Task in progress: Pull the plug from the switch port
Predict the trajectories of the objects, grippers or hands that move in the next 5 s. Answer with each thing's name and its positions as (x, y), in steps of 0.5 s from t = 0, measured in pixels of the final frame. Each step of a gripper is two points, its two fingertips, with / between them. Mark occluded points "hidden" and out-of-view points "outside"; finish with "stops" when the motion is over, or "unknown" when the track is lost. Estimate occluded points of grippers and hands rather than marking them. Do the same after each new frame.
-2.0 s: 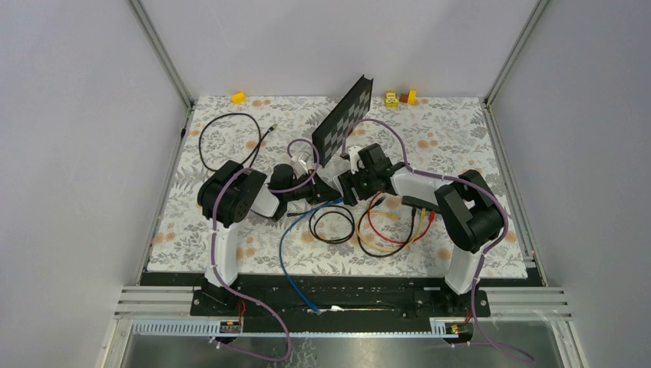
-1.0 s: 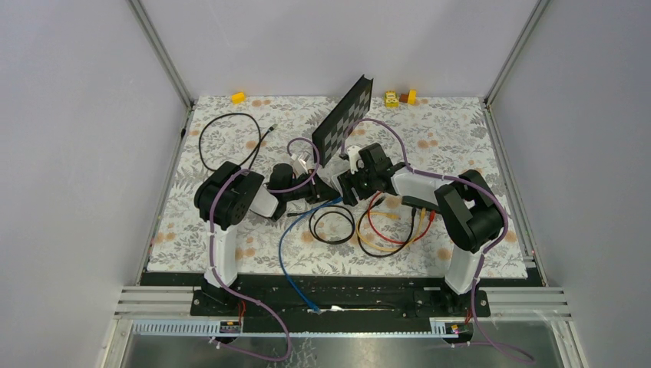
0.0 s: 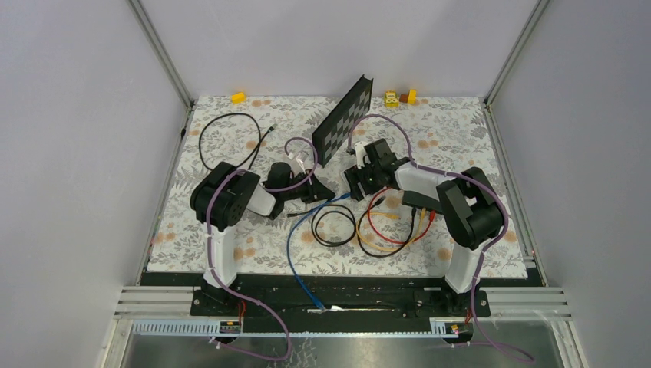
small white network switch: (341, 182) (347, 185) (356, 187) stops
coiled black cable: (331, 224) (330, 224) (331, 225) (331, 224) (333, 219) (318, 214) (301, 207) (293, 181) (287, 155) (288, 142) (288, 143)
blue ethernet cable: (306, 247) (308, 251) (315, 257) (320, 263) (320, 263) (320, 263) (320, 263) (320, 263) (320, 263) (319, 260) (314, 251)
robot's left gripper: (334, 193)/(334, 193) (325, 184)/(332, 187) (318, 193)/(330, 204) (326, 198)/(337, 211) (333, 197)/(337, 201) (328, 197)/(329, 198) (292, 183)/(292, 183) (271, 163)/(271, 163) (272, 131)/(272, 132) (267, 117)/(281, 120) (252, 117)/(277, 121)
robot's right gripper: (353, 196)/(369, 186) (356, 199)/(369, 189) (364, 201)/(376, 189) (366, 206)/(378, 194) (366, 205)/(378, 194) (367, 205)/(378, 193) (366, 205)/(377, 193) (366, 205)/(377, 193) (365, 205)/(376, 194) (362, 203)/(375, 193) (352, 204)/(367, 193)

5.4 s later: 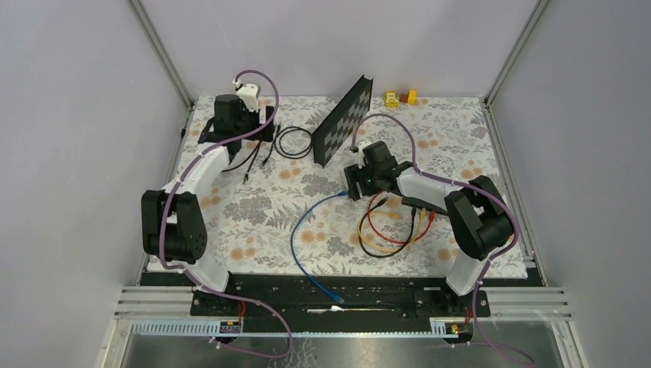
small white network switch: (357, 183) (357, 182) (357, 182) (356, 182) (354, 182) (349, 181) (347, 182) (345, 183) stops
robot's left gripper: (247, 124)/(273, 128) (270, 155)/(291, 163) (295, 171)/(312, 182) (318, 184)/(334, 194) (324, 187)/(338, 194) (331, 188)/(345, 194) (338, 188)/(348, 192) (339, 194)/(346, 196) (339, 197)/(344, 196) (329, 192)/(338, 193) (329, 198)/(335, 198)

